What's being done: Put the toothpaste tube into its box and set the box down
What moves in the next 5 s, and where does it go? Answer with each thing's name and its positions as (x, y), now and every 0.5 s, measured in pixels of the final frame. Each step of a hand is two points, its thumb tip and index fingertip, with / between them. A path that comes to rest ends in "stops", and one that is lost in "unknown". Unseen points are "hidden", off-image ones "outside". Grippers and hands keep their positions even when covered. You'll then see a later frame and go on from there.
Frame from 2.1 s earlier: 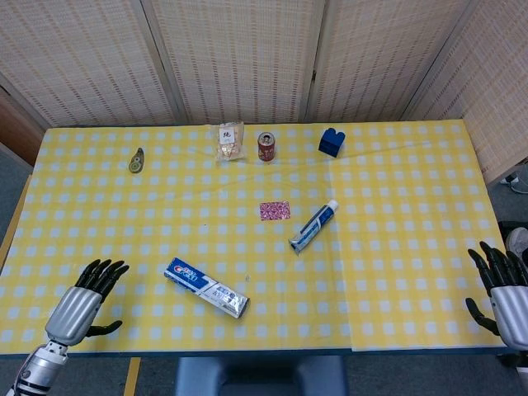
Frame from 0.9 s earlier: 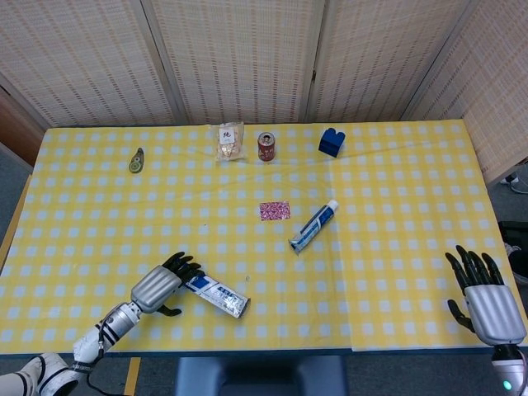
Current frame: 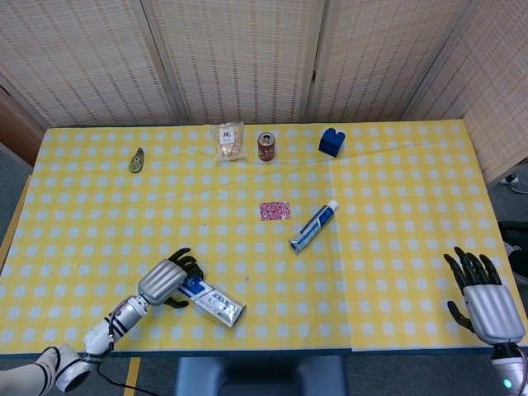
toothpaste box: (204, 295) (200, 292) (194, 284) (186, 276) (177, 268) (169, 263) (163, 260) (159, 257) (160, 259) (173, 260) (187, 258)
toothpaste tube: (314, 227) (314, 227) (314, 227) (314, 227) (314, 227) (314, 227) (313, 227) (313, 226) (303, 219) (295, 223) (284, 226)
left robot hand: (188, 304)/(202, 277) (186, 300)/(196, 277) (181, 294)/(188, 269) (174, 289)/(178, 263) (168, 282)/(169, 256) (162, 276)/(161, 251) (157, 273)/(155, 248) (154, 271)/(152, 246) (155, 273)/(152, 248) (167, 275)/(163, 250) (184, 275)/(177, 250)
right robot hand: (450, 302)/(445, 255) (448, 304)/(442, 257) (434, 300)/(426, 253) (395, 276)/(380, 238) (335, 249)/(318, 229) (311, 244)/(299, 226) (306, 243)/(295, 223) (301, 243)/(290, 223) (298, 234)/(289, 215) (297, 229)/(295, 209) (299, 225)/(300, 204)

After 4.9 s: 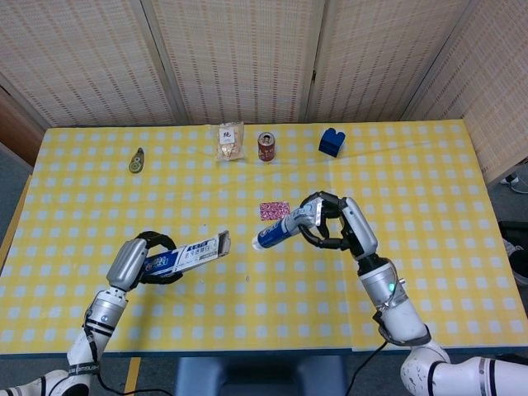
toothpaste box: (185, 257) (194, 261) (196, 260) (196, 258) (199, 260) (202, 257) (202, 250) (198, 242) (192, 237) stops
toothpaste tube: (286, 226) (277, 225) (275, 221) (277, 219) (269, 220) (254, 228) (233, 237) (217, 232) (204, 229) stops
left robot hand: (182, 274)/(175, 249) (192, 277)/(185, 252) (195, 276)/(188, 251) (196, 275)/(188, 249) (199, 276)/(192, 250) (202, 272)/(194, 247) (202, 266)/(193, 241) (198, 259)/(188, 235) (194, 255)/(182, 231) stops
right robot hand: (300, 226)/(302, 205) (294, 221)/(293, 201) (292, 217)/(291, 198) (294, 215)/(292, 195) (285, 215)/(286, 194) (270, 224)/(272, 202) (253, 238)/(252, 213) (243, 248)/(240, 207) (252, 255)/(243, 202) (277, 260)/(267, 207) (297, 266)/(288, 211)

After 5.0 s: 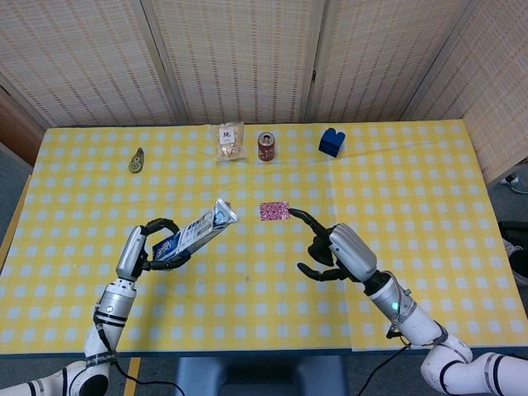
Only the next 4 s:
toothpaste box: (189, 237) (199, 248) (202, 250) (203, 251) (199, 253) (197, 263) (204, 282) stops
toothpaste tube: (201, 229) (211, 240) (213, 243) (207, 248) hidden hidden hidden hidden hidden
left robot hand: (190, 255)/(178, 231) (199, 265)/(188, 240) (202, 266)/(191, 241) (203, 267)/(193, 242) (198, 269)/(189, 244) (193, 278)/(186, 254) (197, 296)/(195, 267) (197, 298)/(199, 247) (171, 291)/(175, 237)
right robot hand: (299, 265)/(290, 210) (271, 277)/(260, 224) (259, 280)/(248, 225) (248, 288)/(235, 233) (259, 286)/(253, 234) (314, 277)/(304, 226) (377, 274)/(368, 228) (396, 275)/(388, 228) (414, 277)/(407, 230)

